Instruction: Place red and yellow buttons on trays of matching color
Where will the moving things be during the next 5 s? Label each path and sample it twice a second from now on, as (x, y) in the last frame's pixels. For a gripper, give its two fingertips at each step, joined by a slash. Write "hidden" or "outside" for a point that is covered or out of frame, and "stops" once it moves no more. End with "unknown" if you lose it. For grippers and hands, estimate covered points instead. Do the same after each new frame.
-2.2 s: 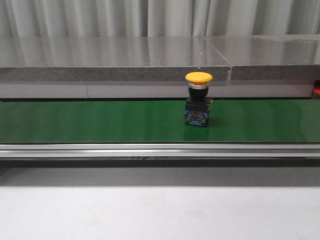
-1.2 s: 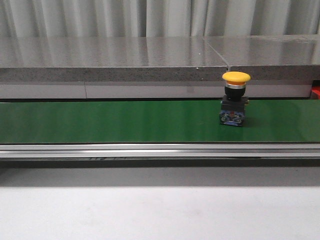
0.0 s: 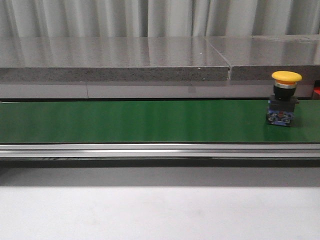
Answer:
yellow push button: (283, 99) (302, 99) (314, 104) (318, 109) (319, 110) hidden hidden hidden hidden hidden hidden
robot's right gripper: outside (319, 73)/outside (314, 83)/outside (317, 82)/outside outside outside outside outside outside outside outside

